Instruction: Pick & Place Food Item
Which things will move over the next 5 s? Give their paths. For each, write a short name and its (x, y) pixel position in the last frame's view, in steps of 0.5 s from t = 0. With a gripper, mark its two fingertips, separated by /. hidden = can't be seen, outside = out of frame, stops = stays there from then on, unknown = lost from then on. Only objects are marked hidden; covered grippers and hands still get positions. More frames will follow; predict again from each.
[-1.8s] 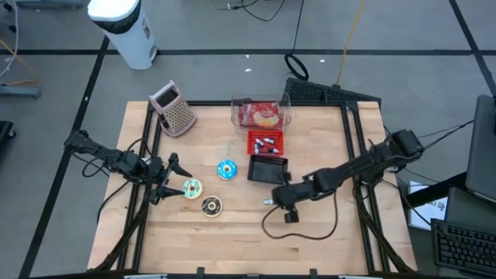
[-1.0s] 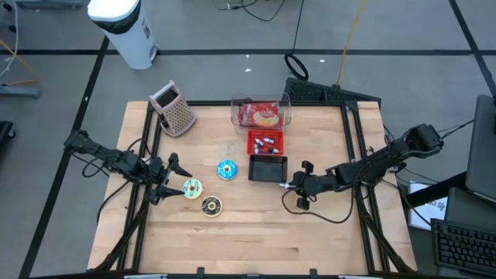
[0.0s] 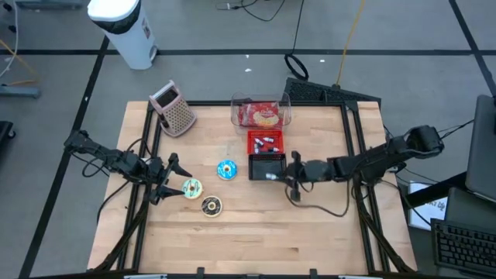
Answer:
small white bottle: (273, 177) (275, 149) (275, 143) stops
robot's left gripper: (192, 177)/(184, 193) (192, 177)/(184, 193) (192, 177)/(184, 193) (192, 177)/(184, 193) (192, 177)/(184, 193) (192, 177)/(184, 193) (190, 166)/(184, 182) (199, 154)/(204, 165) (213, 154)/(221, 164) (220, 159)/(229, 169) (221, 164)/(227, 170)
robot's right gripper: (274, 180)/(274, 177) (276, 146)/(277, 144) (276, 145)/(277, 143) (276, 145)/(277, 142) (275, 148)/(278, 140) (287, 171)/(286, 164) (293, 169)/(291, 161) (292, 163)/(291, 155) stops

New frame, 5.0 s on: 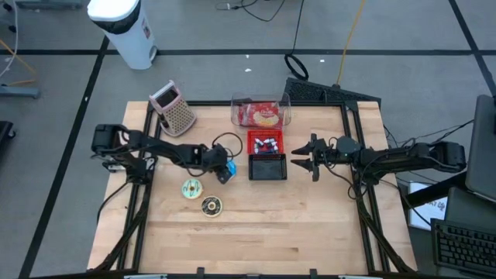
blue frosted donut: (226, 169) (230, 163) (249, 154) (250, 158) (250, 159) (250, 159) (251, 163) (265, 152) (271, 154) (276, 160) (278, 164)
robot's left gripper: (221, 164)/(227, 170) (231, 159)/(231, 160) (249, 149)/(250, 151) (251, 153)/(252, 155) (250, 152)/(251, 154) (250, 153)/(251, 154) (251, 152)/(255, 164) stops
robot's right gripper: (291, 159)/(291, 152) (290, 157)/(291, 150) (277, 164)/(277, 154) (260, 165)/(261, 155) (253, 163)/(255, 154) (254, 160)/(255, 158) (256, 163)/(256, 162) (269, 149)/(269, 149) (277, 159)/(277, 159) (281, 164)/(281, 163) (280, 165)/(281, 165)

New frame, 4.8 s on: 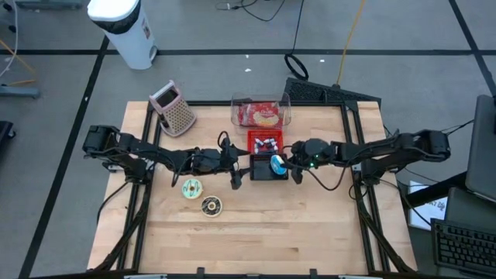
blue frosted donut: (278, 164) (278, 164) (278, 164) (275, 166) (271, 169) stops
robot's right gripper: (280, 164)/(281, 163) (279, 165)/(280, 164) (279, 164)/(281, 160) (279, 164)/(281, 159) (279, 164)/(281, 155) (281, 169)/(282, 159) (279, 174)/(278, 164) (276, 175)/(272, 167) (274, 171)/(273, 170) (272, 170)/(272, 170) (274, 174)/(274, 174)

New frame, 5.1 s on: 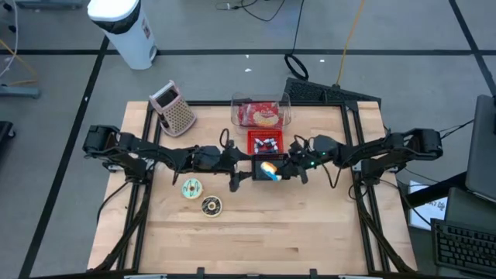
blue frosted donut: (270, 171) (271, 172) (272, 174) (271, 176) (263, 166) (261, 164) (260, 164) stops
robot's left gripper: (254, 159)/(256, 173) (259, 158)/(259, 174) (269, 162)/(269, 177) (269, 171)/(268, 177) (259, 167)/(260, 168) (256, 161)/(257, 162) (255, 163)/(257, 164) (252, 163)/(257, 166) (252, 163)/(258, 168) (251, 160)/(257, 165) (246, 152)/(253, 158)
robot's right gripper: (274, 172)/(274, 172) (276, 172)/(276, 172) (277, 174)/(277, 174) (277, 175)/(277, 174) (276, 172)/(273, 162) (272, 161)/(271, 151) stops

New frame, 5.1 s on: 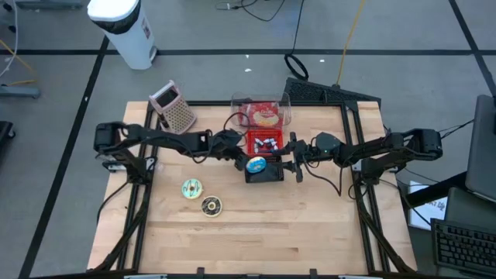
mint green frosted donut: (191, 188) (191, 188) (191, 188) (191, 188) (191, 188) (206, 180) (225, 170) (244, 158) (251, 153) (250, 150) (250, 148)
robot's left gripper: (243, 150)/(249, 156) (213, 162)/(221, 169) (179, 173)/(189, 179) (181, 183)/(191, 188) (187, 185)/(194, 189) (192, 182)/(193, 182) (216, 165)/(217, 166) (244, 152)/(245, 153) (251, 146)/(251, 148) stops
robot's right gripper: (272, 163)/(272, 154) (273, 164)/(272, 155) (273, 164)/(272, 156) (273, 164)/(272, 156) (273, 164)/(272, 156) (273, 164)/(272, 156) (273, 164)/(272, 156) (272, 161)/(271, 153) (263, 159)/(264, 147) (249, 157)/(252, 146) (250, 153)/(251, 148)

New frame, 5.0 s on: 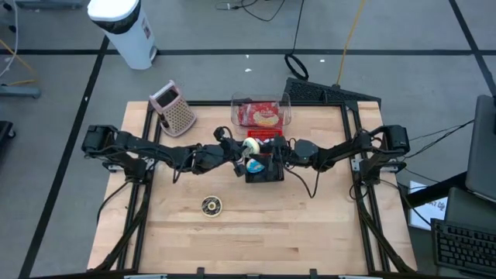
mint green frosted donut: (250, 148) (248, 153) (254, 167) (257, 172) (258, 174) (258, 174) (257, 176) (256, 177) (256, 176) stops
robot's left gripper: (249, 143)/(250, 144) (246, 144)/(251, 154) (248, 149)/(252, 164) (253, 160)/(253, 175) (253, 164)/(253, 178) (253, 167)/(252, 178) (252, 176)/(252, 178) (252, 179)/(252, 179) (253, 174)/(253, 175) (257, 171)/(257, 171) (255, 168)/(256, 169)
robot's right gripper: (250, 153)/(251, 148) (250, 155)/(250, 154) (256, 169)/(255, 168) (263, 179)/(263, 178) (263, 177)/(262, 176) (261, 177)/(260, 176) (260, 177)/(258, 173) (266, 163)/(262, 154) (283, 158)/(280, 149) stops

